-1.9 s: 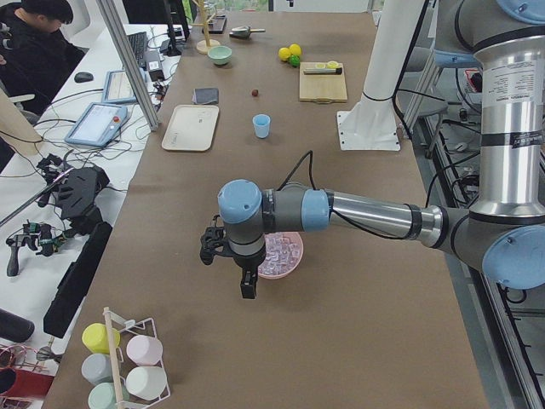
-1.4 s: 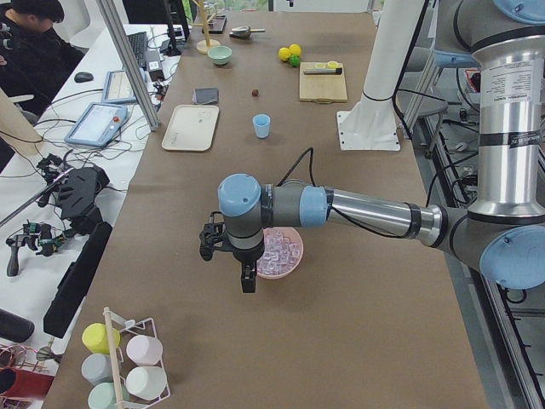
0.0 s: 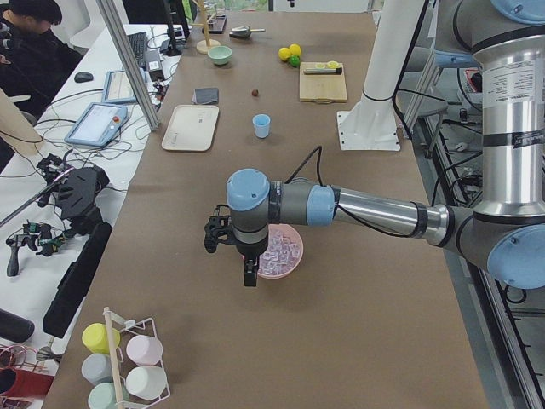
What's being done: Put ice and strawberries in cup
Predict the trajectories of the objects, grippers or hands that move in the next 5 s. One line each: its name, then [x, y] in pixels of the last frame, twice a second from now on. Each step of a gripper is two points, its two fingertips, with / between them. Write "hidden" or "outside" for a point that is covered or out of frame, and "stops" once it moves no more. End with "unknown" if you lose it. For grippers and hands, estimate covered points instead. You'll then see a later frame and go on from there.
robot's left gripper: [252, 283]/[256, 253] [254, 279]/[256, 249] [257, 273]/[255, 244] [264, 261]/[260, 234] [271, 255]/[266, 231] [278, 257]/[273, 234] [286, 259]/[281, 237] [288, 261]/[284, 240] [292, 261]/[288, 241] stops

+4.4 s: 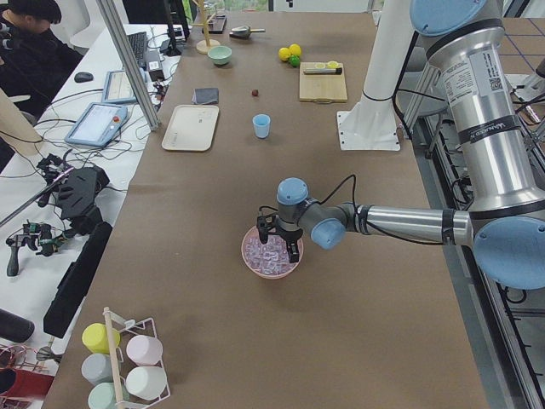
clear ice cube: hidden hidden hidden hidden hidden hidden hidden [270, 223] [266, 198] [260, 160] [253, 122]
robot's left gripper: [292, 261]/[288, 242] [292, 261]/[289, 242] [292, 260]/[289, 242] [292, 259]/[289, 242] [293, 258]/[291, 243] [292, 254]/[291, 243] [292, 251]/[292, 240] [278, 238]/[278, 226] [247, 194]/[248, 183] [244, 146]/[245, 137] [252, 121]/[253, 113]

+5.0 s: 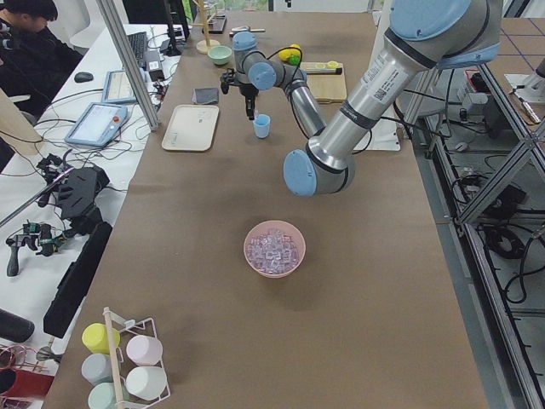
robot's left gripper: [252, 120]/[253, 113] [256, 118]/[256, 111] [258, 121]/[259, 111] [256, 125]/[258, 110] [250, 149]/[254, 134] [248, 191]/[256, 175] [256, 230]/[259, 208] [263, 239]/[253, 218] [267, 263]/[254, 242] [268, 263]/[255, 247] [272, 264]/[257, 251]

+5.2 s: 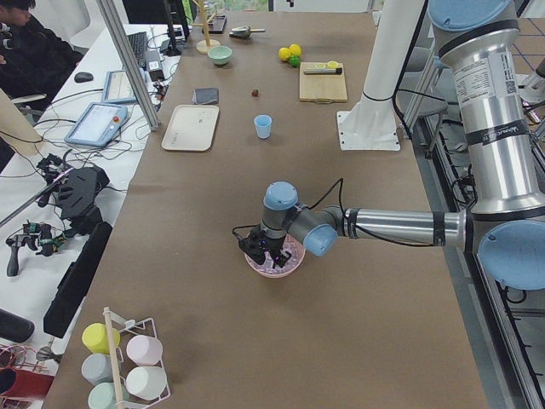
clear ice cube: [285, 262] hidden hidden hidden hidden hidden [256, 148] [262, 131] [267, 119] [265, 121] hidden
robot's left gripper: [274, 267]/[259, 254] [281, 267]/[265, 255] [281, 268]/[267, 257] [277, 265]/[272, 262] [281, 258]/[276, 254] [281, 222]/[277, 218] [261, 162]/[258, 158] [263, 127]/[262, 123] [267, 119]/[266, 115] [265, 120]/[263, 115] [262, 124]/[257, 108]
robot's right gripper: [293, 8]/[290, 3] [294, 7]/[291, 2] [295, 5]/[292, 0] [295, 4]/outside [296, 3]/outside [297, 3]/outside [294, 3]/outside [288, 5]/[286, 1] [279, 10]/[276, 6] [271, 20]/[268, 16] [265, 41]/[262, 35]

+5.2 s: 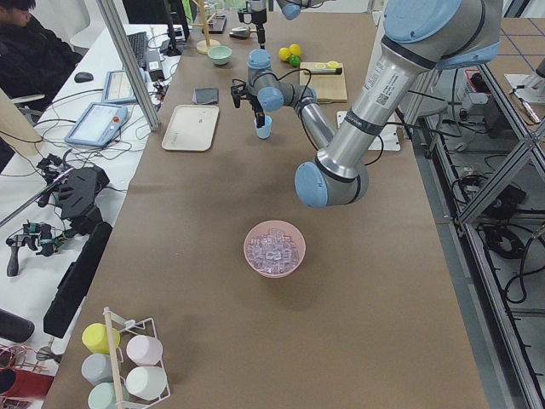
robot's left gripper: [259, 128]/[255, 111] [250, 143]/[248, 126] [249, 148]/[248, 131] [249, 148]/[248, 131] [249, 148]/[248, 131] [248, 148]/[247, 130] [234, 157]/[236, 140] [224, 169]/[229, 153] [223, 171]/[229, 155] [223, 172]/[228, 155] [216, 174]/[222, 157]
robot's right gripper: [264, 51]/[262, 44] [262, 79]/[261, 71] [258, 92]/[257, 84] [256, 96]/[255, 88] [257, 97]/[257, 91] [256, 95]/[256, 92] [258, 94]/[258, 91] [267, 107]/[268, 104] [265, 116]/[267, 113] [263, 119]/[265, 114] [257, 100]/[260, 90]

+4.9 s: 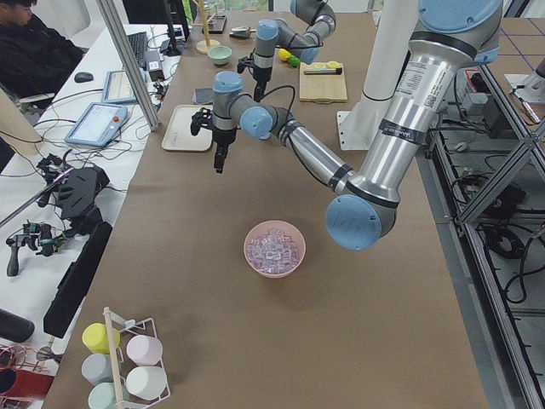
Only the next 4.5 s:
robot's left gripper: [219, 173]/[224, 156] [199, 188]/[209, 169] [184, 237]/[200, 213] [211, 282]/[224, 254] [215, 295]/[227, 266] [215, 291]/[226, 261] [214, 292]/[225, 262] stops
robot's right gripper: [258, 108]/[262, 99] [253, 59]/[253, 50] [260, 20]/[256, 14] outside outside [277, 1]/outside [275, 3]/outside [275, 5]/outside stops

